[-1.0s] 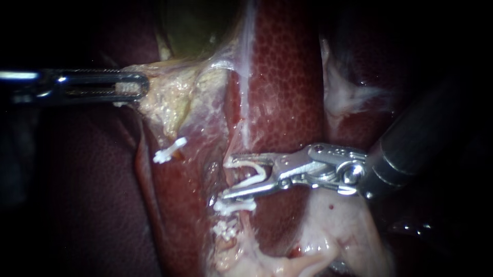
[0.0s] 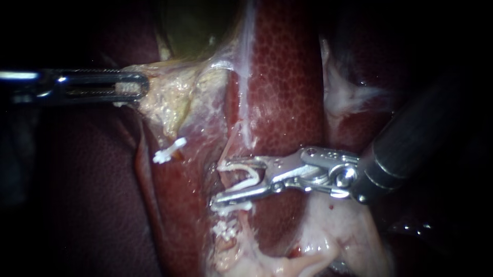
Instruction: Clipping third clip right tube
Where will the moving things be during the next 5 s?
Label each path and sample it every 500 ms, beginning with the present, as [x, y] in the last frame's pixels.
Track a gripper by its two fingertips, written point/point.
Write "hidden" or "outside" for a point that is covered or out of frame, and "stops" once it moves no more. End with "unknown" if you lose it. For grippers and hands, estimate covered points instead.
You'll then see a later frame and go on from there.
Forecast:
white surgical clip: [238, 180] [252, 180] [266, 181] [268, 179] [270, 177] [252, 182] [241, 182] stops
pair of white clips: [232, 206] [238, 205] [244, 205] [245, 204] [246, 204] [244, 205] [246, 206] stops
thin pink artery tube: [227, 162] [238, 162] [248, 162] stops
right gripper: [220, 163]/[213, 202] [234, 164]/[226, 202] [247, 165]/[240, 202] [249, 163]/[243, 199] [251, 161]/[245, 197] [233, 166]/[227, 203] [222, 168]/[216, 202] [218, 168]/[212, 204] [217, 172]/[212, 199] [216, 176]/[213, 193] [216, 179]/[213, 189]

